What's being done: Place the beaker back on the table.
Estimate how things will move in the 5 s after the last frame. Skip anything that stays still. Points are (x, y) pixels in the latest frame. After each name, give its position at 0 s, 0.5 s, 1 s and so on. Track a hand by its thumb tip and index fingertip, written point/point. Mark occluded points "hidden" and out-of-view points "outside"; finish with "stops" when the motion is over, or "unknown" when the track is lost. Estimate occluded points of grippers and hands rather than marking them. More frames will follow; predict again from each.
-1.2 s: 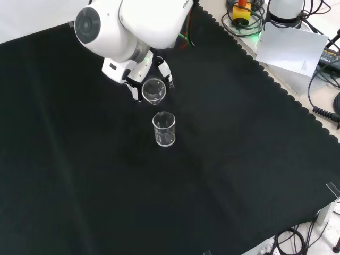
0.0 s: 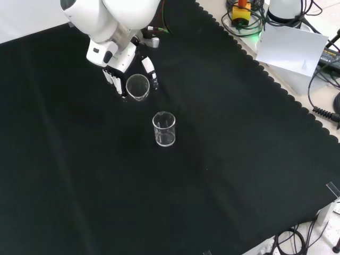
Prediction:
clear glass beaker: (138, 88) (139, 92) (139, 97) (138, 101) (138, 105) (138, 108) (137, 110) (137, 110) (138, 112) (135, 112) (132, 113)
white five-fingered robot hand: (156, 88)/(125, 100) (156, 92)/(126, 103) (156, 96)/(127, 107) (155, 100)/(127, 111) (154, 104)/(126, 113) (154, 107)/(126, 116) (152, 109)/(125, 117) (152, 110)/(125, 118) (154, 110)/(127, 119) (150, 110)/(122, 117) (148, 107)/(118, 114)

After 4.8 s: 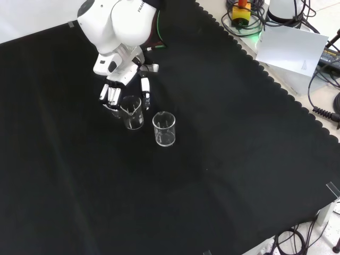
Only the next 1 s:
white five-fingered robot hand: (147, 109)/(118, 116) (149, 104)/(117, 112) (147, 89)/(113, 95)

